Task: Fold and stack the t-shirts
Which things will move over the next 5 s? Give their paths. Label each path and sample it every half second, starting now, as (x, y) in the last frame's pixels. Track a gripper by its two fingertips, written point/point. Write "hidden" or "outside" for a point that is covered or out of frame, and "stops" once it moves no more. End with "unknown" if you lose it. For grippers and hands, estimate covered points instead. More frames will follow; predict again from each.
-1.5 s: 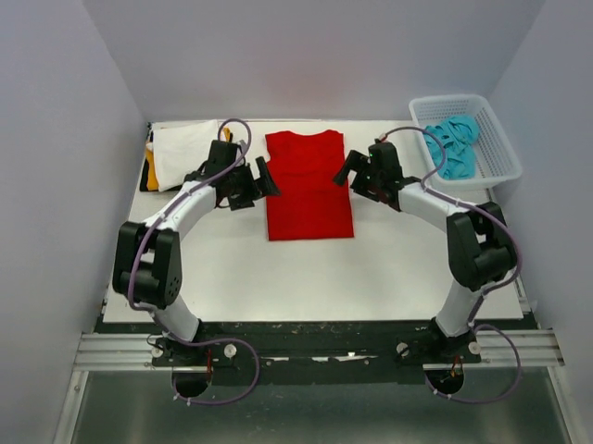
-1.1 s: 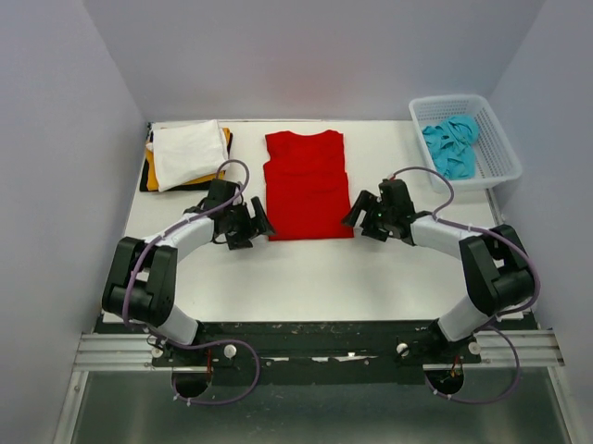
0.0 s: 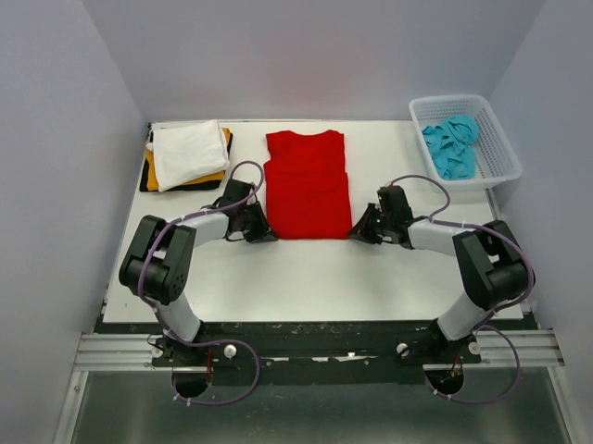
red t-shirt: (308, 185) (321, 222) (318, 243) (317, 232) (316, 225) (314, 222) (314, 222) (319, 225) (320, 235) (320, 235) (326, 230)
robot's left gripper: (276, 237)/(276, 237) (285, 282)/(286, 282) (287, 291)/(288, 291) (275, 230)/(275, 230) (275, 209)/(275, 208) (264, 203)/(277, 196) (283, 214)/(308, 204) (286, 239)/(308, 228) (269, 231)/(295, 223) (272, 239)/(294, 232) (297, 230)/(298, 230)
robot's right gripper: (348, 235)/(349, 235) (364, 282)/(364, 282) (373, 269)/(373, 269) (364, 211)/(364, 211) (360, 189)/(360, 189) (340, 178)/(355, 186) (333, 198)/(350, 207) (336, 223)/(352, 235) (365, 212)/(384, 222) (376, 225)/(399, 238) (383, 225)/(407, 238)

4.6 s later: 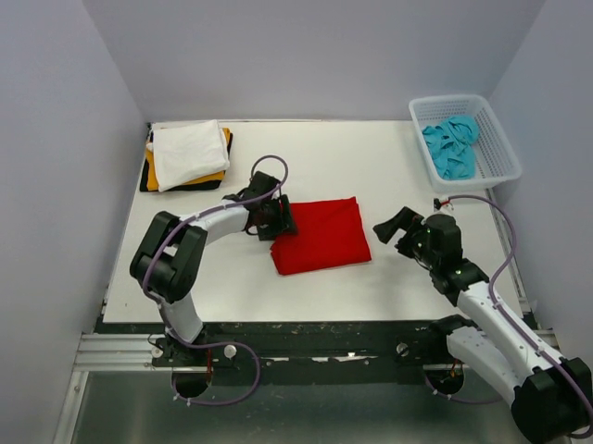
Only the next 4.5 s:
red t-shirt: (320, 235) (316, 219) (268, 172) (236, 147) (219, 134) (210, 132) (199, 133) (188, 137) (182, 146) (182, 146)
robot's left gripper: (280, 237)/(296, 232) (291, 221)/(292, 221) (242, 148)/(243, 149) (219, 125)/(220, 126) (202, 115)/(203, 115) (182, 108)/(183, 108) (163, 135)/(164, 135) (154, 120)/(158, 120) (134, 119)/(167, 112) (230, 172)/(261, 166)
robot's right gripper: (376, 226)/(400, 239) (384, 225)/(408, 238) (385, 227)/(411, 240) (388, 231)/(415, 244) (389, 231)/(416, 245) (389, 232)/(417, 246) (390, 231)/(418, 245) (389, 232)/(416, 246) (390, 226)/(417, 240) (390, 226)/(417, 239)

